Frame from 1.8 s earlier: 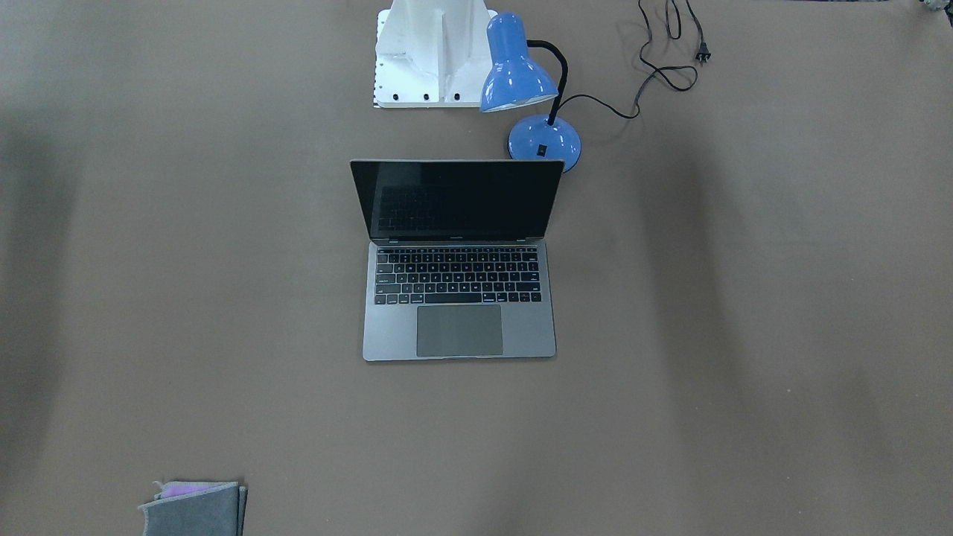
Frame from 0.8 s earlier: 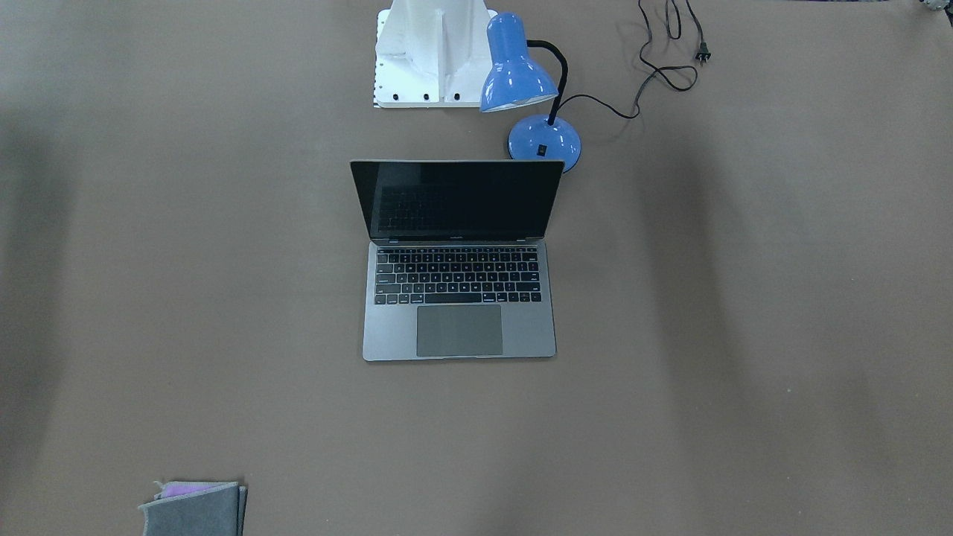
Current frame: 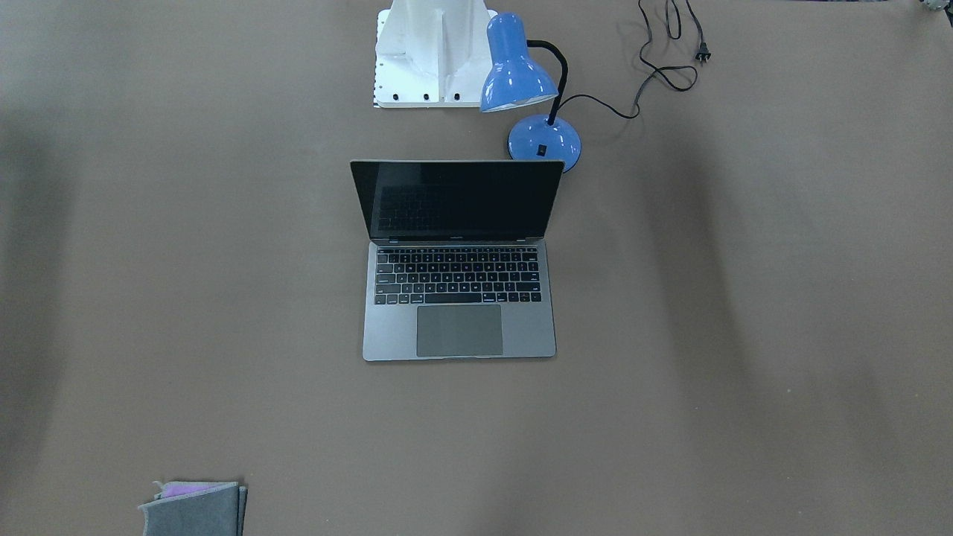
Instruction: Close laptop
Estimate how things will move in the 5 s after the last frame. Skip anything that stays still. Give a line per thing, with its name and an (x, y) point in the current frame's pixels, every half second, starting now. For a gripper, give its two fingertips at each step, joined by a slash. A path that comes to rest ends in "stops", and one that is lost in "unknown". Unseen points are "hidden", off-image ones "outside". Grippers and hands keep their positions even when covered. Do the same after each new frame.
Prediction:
robot's left gripper: outside outside (903, 271)/(858, 272) (767, 266)/(740, 265) (701, 247)/(701, 247) (648, 214)/(648, 214) (603, 189)/(603, 189) (565, 167)/(565, 167) (552, 161)/(552, 161) (545, 160)/(545, 160) (536, 162)/(536, 162)
robot's right gripper: outside outside outside (16, 277)/outside (143, 244)/(142, 244) (240, 178)/(240, 178) (288, 153)/(288, 153) (322, 145)/(322, 145) (347, 139)/(347, 139) (353, 149)/(353, 149) (357, 169)/(357, 169)

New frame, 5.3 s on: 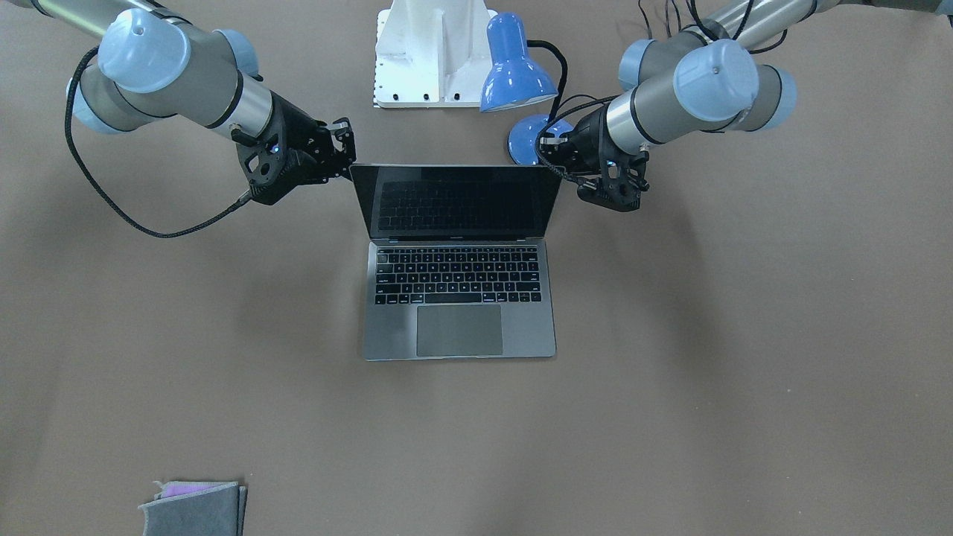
silver laptop: (459, 262) (459, 275) (459, 288) (459, 298) stops
robot's left gripper: (533, 174)/(533, 174) (536, 207)/(536, 207) (535, 237)/(535, 237) (542, 273)/(542, 273) (548, 298)/(548, 298) (546, 310)/(546, 310) (541, 321)/(541, 321) (537, 335)/(537, 335) (535, 332)/(534, 332) (662, 341)/(621, 342) (882, 324)/(835, 318)
robot's right gripper: (362, 179)/(362, 179) (372, 213)/(372, 213) (356, 260)/(356, 260) (378, 294)/(378, 294) (398, 310)/(398, 310) (389, 328)/(389, 328) (393, 340)/(393, 340) (398, 345)/(398, 345) (378, 358)/(378, 358) (310, 369)/(283, 375) (114, 382)/(55, 393)

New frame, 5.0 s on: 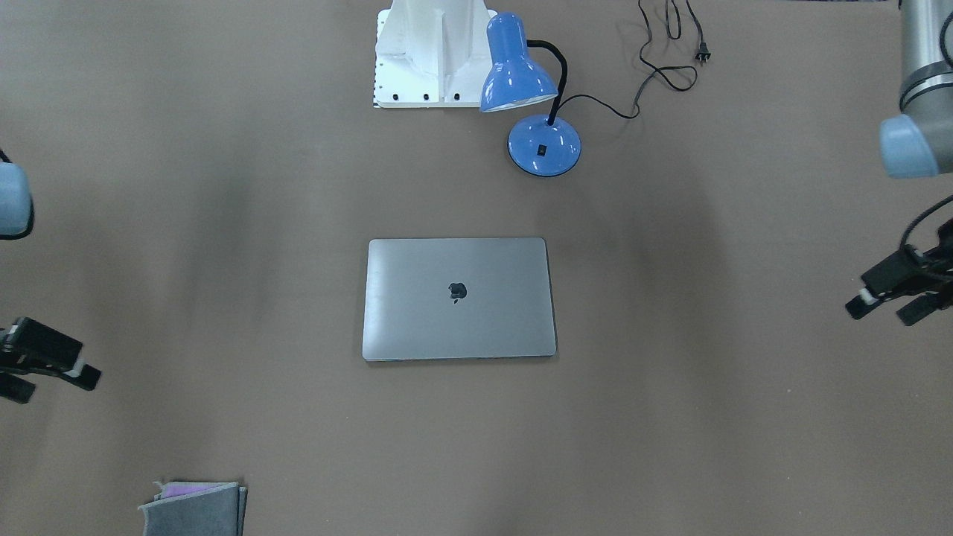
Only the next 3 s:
robot's left gripper: (897, 320)/(850, 314) outside outside outside outside outside outside
robot's right gripper: (97, 382)/(37, 395) outside outside outside outside outside outside

